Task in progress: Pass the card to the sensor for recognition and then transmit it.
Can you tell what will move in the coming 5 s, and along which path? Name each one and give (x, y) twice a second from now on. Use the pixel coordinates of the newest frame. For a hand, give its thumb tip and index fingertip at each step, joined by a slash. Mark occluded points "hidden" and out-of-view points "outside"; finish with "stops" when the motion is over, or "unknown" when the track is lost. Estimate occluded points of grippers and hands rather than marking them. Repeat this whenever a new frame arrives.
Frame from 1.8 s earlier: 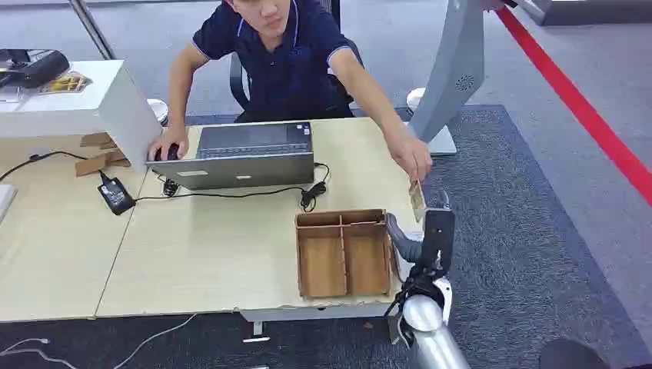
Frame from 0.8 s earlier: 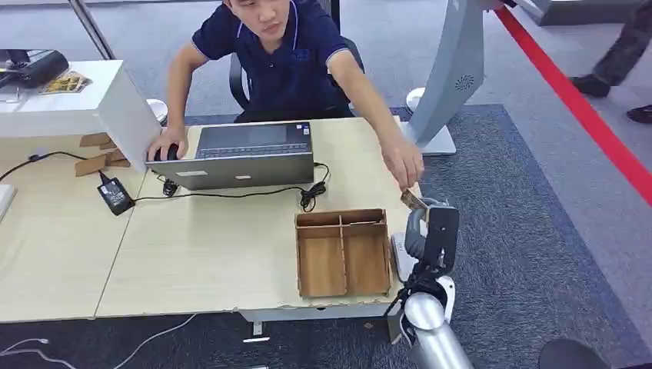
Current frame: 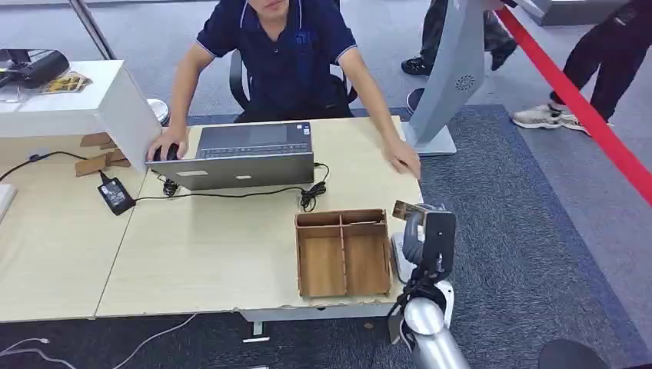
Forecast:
tan printed card: (409, 212) (417, 229) (419, 243) (419, 254) (413, 256) (406, 247) (399, 223) (385, 205) (377, 204) (370, 203) (371, 174)
robot hand: (416, 214)/(416, 205) (421, 232)/(422, 223) (422, 247)/(425, 238) (421, 259)/(426, 250) (415, 260)/(421, 251) (410, 251)/(414, 241) (402, 228)/(406, 216) (389, 210)/(390, 198) (381, 208)/(379, 197) (373, 207)/(368, 196) (356, 210)/(396, 181)
human hand on the right: (399, 170)/(419, 177) (398, 169)/(417, 175) (398, 169)/(417, 174) (398, 169)/(417, 173) (398, 169)/(418, 174) (398, 169)/(418, 174) (399, 168)/(417, 174) (398, 164)/(409, 175) (376, 182)/(385, 188) (354, 199)/(362, 202) (355, 170)/(363, 164)

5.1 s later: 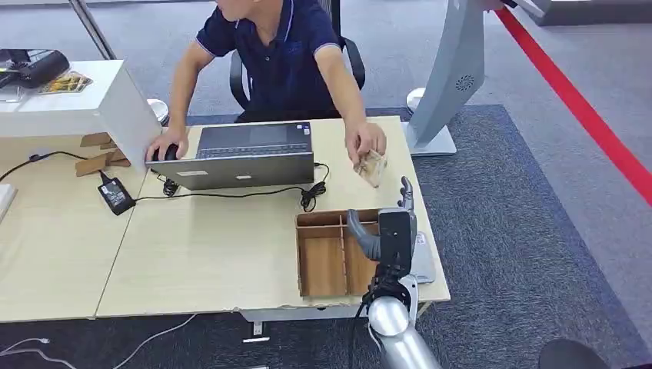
tan printed card: (372, 167) (429, 136) (413, 143) (398, 150) (390, 155) (394, 152) (393, 151) (389, 159) (379, 162) (382, 149) (380, 153)
robot hand: (351, 211)/(403, 177) (350, 215)/(402, 182) (355, 224)/(399, 184) (359, 232)/(396, 185) (361, 236)/(393, 184) (358, 232)/(390, 179) (353, 230)/(385, 178) (352, 235)/(385, 183) (356, 241)/(389, 191) stops
human hand on the right: (356, 163)/(364, 155) (422, 136)/(437, 128) (408, 146)/(420, 141) (394, 156)/(403, 154) (387, 161)/(395, 161) (390, 154)/(398, 158) (389, 150)/(397, 158) (388, 155)/(395, 155) (378, 158)/(386, 161) (380, 147)/(388, 145) (376, 155)/(384, 154)

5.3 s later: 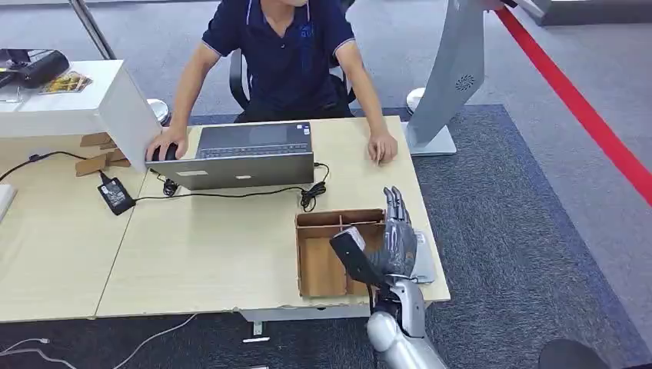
robot hand: (351, 239)/(385, 189) (354, 237)/(389, 187) (357, 235)/(393, 185) (360, 233)/(396, 183) (360, 232)/(397, 183) (361, 231)/(398, 182) (362, 230)/(399, 181) (362, 230)/(399, 181) (361, 231)/(398, 183) (359, 233)/(396, 185) (358, 234)/(394, 187)

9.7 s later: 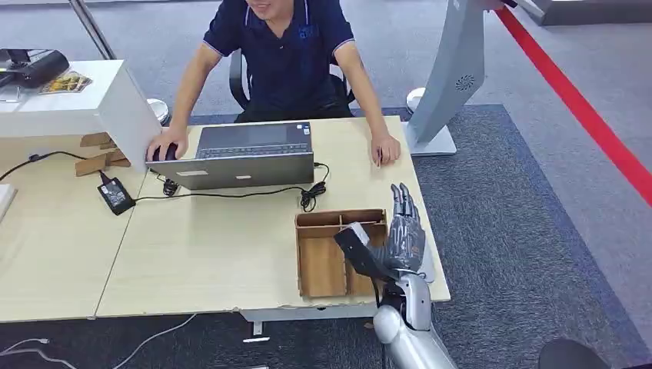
robot hand: (358, 234)/(392, 186) (358, 234)/(393, 186) (358, 234)/(394, 185) (358, 234)/(394, 185) (358, 234)/(392, 185) (358, 234)/(392, 186) (358, 234)/(393, 186) (360, 234)/(390, 190) (365, 230)/(382, 198) (367, 229)/(377, 206) (368, 227)/(371, 217)

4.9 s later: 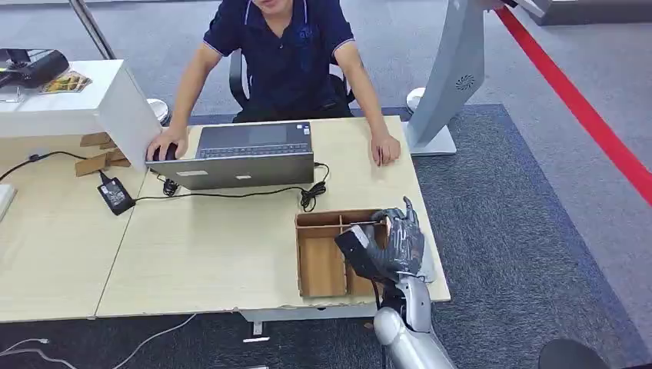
tan printed card: (380, 156) (380, 156) (380, 156) (380, 156) (380, 156) (380, 156) (380, 156) (386, 150) (419, 123) (429, 114) (420, 118)
tan printed card: (364, 223) (364, 223) (364, 223) (364, 223) (364, 224) (365, 224) (369, 215) (391, 200) (474, 176) (482, 164) (437, 164)
robot hand: (369, 227)/(372, 218) (365, 228)/(369, 215) (360, 228)/(367, 211) (360, 228)/(365, 212) (362, 227)/(363, 216) (364, 225)/(362, 219) (368, 216)/(365, 210) (391, 203)/(387, 197) (485, 190)/(481, 182) (496, 182)/(491, 173) (450, 179)/(445, 169)
human hand on the right: (377, 163)/(385, 162) (377, 163)/(385, 162) (377, 163)/(385, 162) (377, 163)/(385, 162) (377, 163)/(385, 162) (377, 163)/(385, 162) (377, 163)/(385, 162) (384, 155)/(391, 156) (417, 122)/(422, 134) (427, 109)/(430, 124) (417, 112)/(418, 126)

